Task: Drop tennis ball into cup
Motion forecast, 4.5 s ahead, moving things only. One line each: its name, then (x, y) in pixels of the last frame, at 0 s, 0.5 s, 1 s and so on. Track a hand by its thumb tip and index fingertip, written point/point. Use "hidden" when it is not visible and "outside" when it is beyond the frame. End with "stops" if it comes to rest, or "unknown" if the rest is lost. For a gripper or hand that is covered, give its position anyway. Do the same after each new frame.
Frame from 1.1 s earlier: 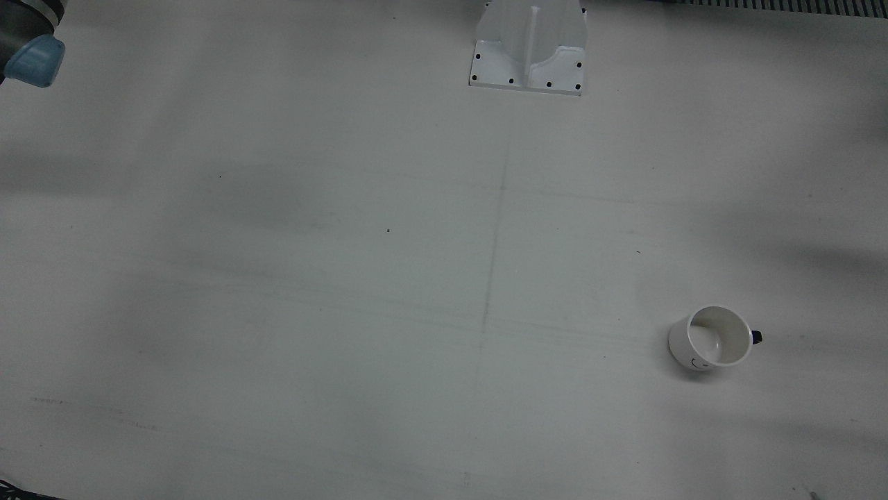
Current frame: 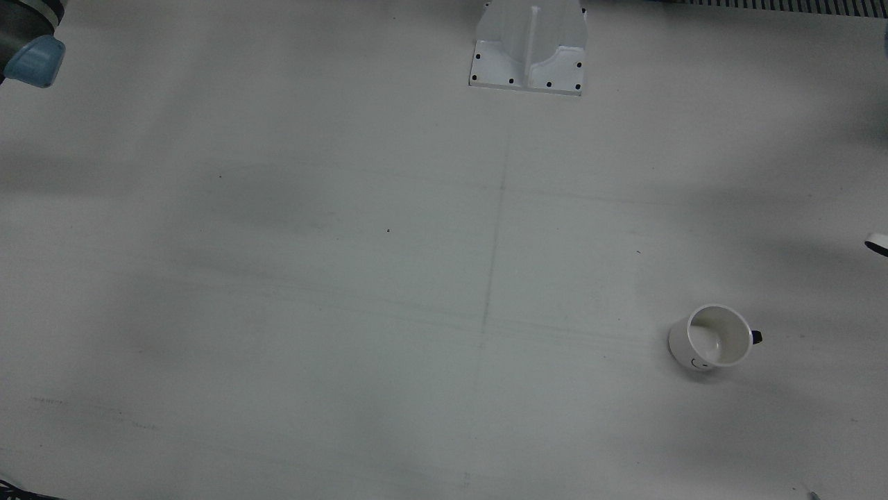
yellow tennis ball: hidden hidden (837, 301) (774, 300) (751, 317) (727, 335) (715, 339) stops
five-fingered robot hand: (866, 239)/(887, 333) (819, 236)/(827, 332) (771, 235)/(766, 331) (720, 240)/(705, 331) (719, 247)/(715, 363) (719, 254)/(725, 395) (731, 254)/(742, 414) (742, 253)/(756, 425) outside outside

